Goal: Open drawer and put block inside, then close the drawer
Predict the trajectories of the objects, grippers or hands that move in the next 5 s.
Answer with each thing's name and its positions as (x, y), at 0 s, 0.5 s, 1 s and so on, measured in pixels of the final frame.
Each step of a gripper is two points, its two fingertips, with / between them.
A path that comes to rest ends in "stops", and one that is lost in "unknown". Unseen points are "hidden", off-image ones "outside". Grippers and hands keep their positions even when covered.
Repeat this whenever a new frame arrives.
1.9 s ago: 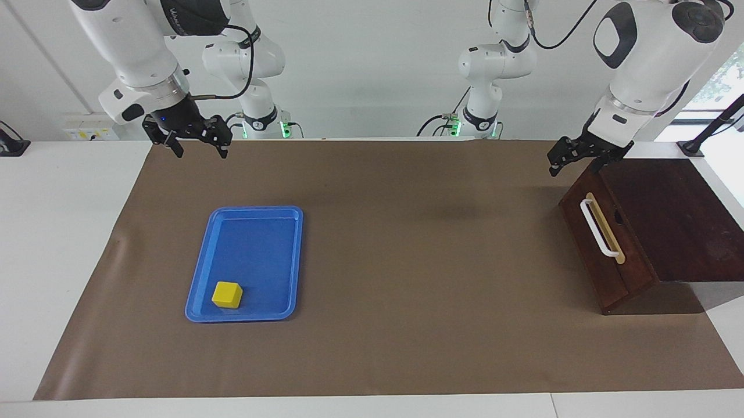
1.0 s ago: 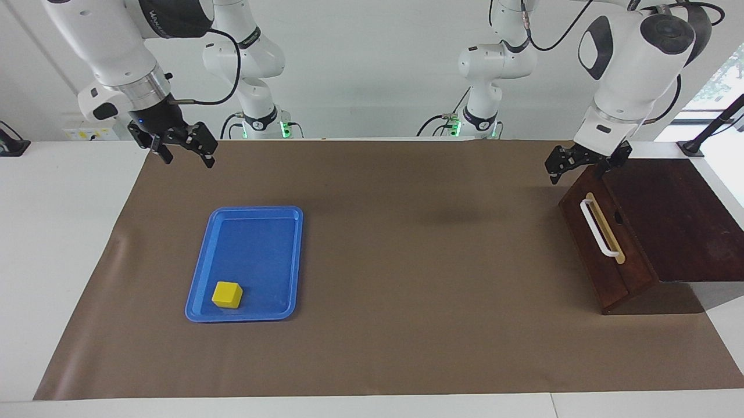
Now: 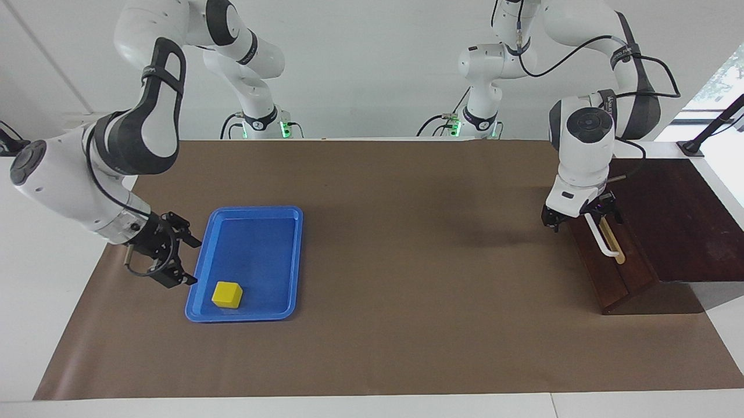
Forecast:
yellow block: (228, 295) (228, 295) (228, 295) (228, 295) (228, 295) (228, 295) (228, 295) (229, 294) (230, 292) (231, 291) (246, 278)
wooden drawer with white handle: (636, 233) (636, 233) (635, 233) (623, 233) (606, 233) (596, 233) (586, 233) stops
robot's left gripper: (558, 230)/(596, 222) (562, 235)/(599, 227) (562, 241)/(598, 234) (549, 244)/(586, 238) (522, 245)/(558, 239) (509, 244)/(545, 239) (509, 242)/(545, 236) (517, 234)/(555, 225) (530, 222)/(565, 211) (543, 199)/(570, 183) (536, 204)/(547, 177)
robot's right gripper: (199, 246)/(195, 280) (208, 273)/(200, 308) (213, 276)/(207, 311) (214, 276)/(210, 309) (220, 274)/(216, 308) (224, 276)/(219, 309) (224, 277)/(218, 310) (223, 279)/(219, 310) (224, 286)/(223, 304) (224, 286)/(223, 304) (233, 275)/(235, 293)

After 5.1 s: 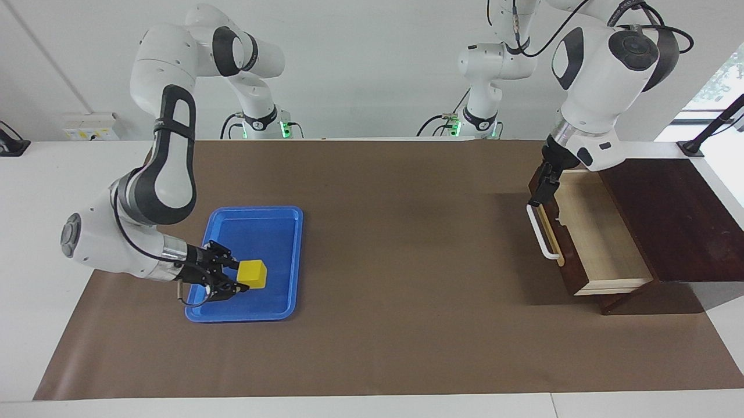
yellow block: (251, 274) (328, 259) (356, 252) (383, 245) (409, 239) (421, 236) stops
robot's left gripper: (535, 204)/(542, 176) (542, 209)/(528, 178) (487, 226)/(473, 195) (479, 236)/(464, 204) (475, 235)/(461, 202) (450, 232)/(440, 200) (437, 240)/(427, 208) (435, 245)/(425, 213) (429, 246)/(420, 215) (429, 245)/(424, 226) (430, 245)/(425, 226)
robot's right gripper: (244, 270)/(247, 289) (318, 256)/(324, 274) (343, 255)/(348, 274) (366, 244)/(373, 262) (397, 236)/(404, 253) (408, 232)/(415, 249) stops

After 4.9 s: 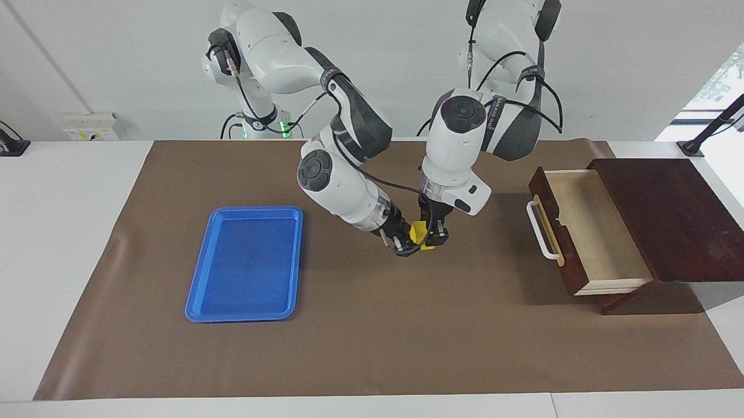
yellow block: (423, 235) (427, 234) (449, 230) (534, 209) (592, 212) (589, 223) (584, 227) (584, 226) (585, 226) (589, 226) hidden
wooden drawer with white handle: (586, 233) (586, 233) (586, 233) (586, 233) (586, 233) (586, 233) (586, 233) (586, 233) (587, 233) (593, 233) (617, 233)
robot's left gripper: (430, 245)/(425, 226) (431, 245)/(426, 226) (450, 243)/(444, 224) (545, 218)/(537, 198) (614, 218)/(605, 199) (605, 235)/(597, 217) (592, 236)/(585, 218) (604, 232)/(589, 201) (547, 239)/(538, 208) (567, 243)/(554, 212) (599, 241)/(583, 211)
robot's right gripper: (409, 232)/(416, 250) (410, 232)/(417, 249) (407, 226)/(418, 256) (398, 231)/(409, 262) (334, 244)/(352, 270) (251, 228)/(282, 242) (202, 193)/(244, 199) (193, 167)/(234, 170) (179, 158)/(219, 162) (157, 160)/(199, 166) (152, 162)/(194, 165)

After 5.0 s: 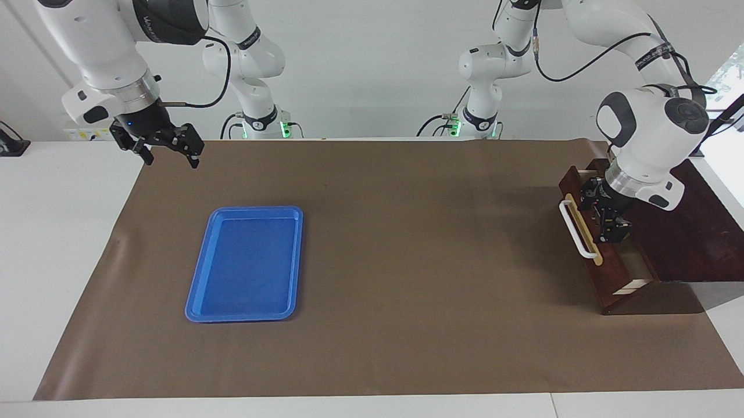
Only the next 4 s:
wooden drawer with white handle: (617, 233) (636, 233) stops
robot's left gripper: (599, 241)/(583, 211) (622, 237)/(605, 208) (622, 236)/(606, 207) (610, 195)/(608, 165) (563, 178)/(583, 157) (553, 171)/(586, 163) (551, 167)/(587, 162) (551, 172)/(586, 167) (553, 173)/(589, 168)
robot's right gripper: (152, 162)/(194, 165) (164, 159)/(204, 161) stops

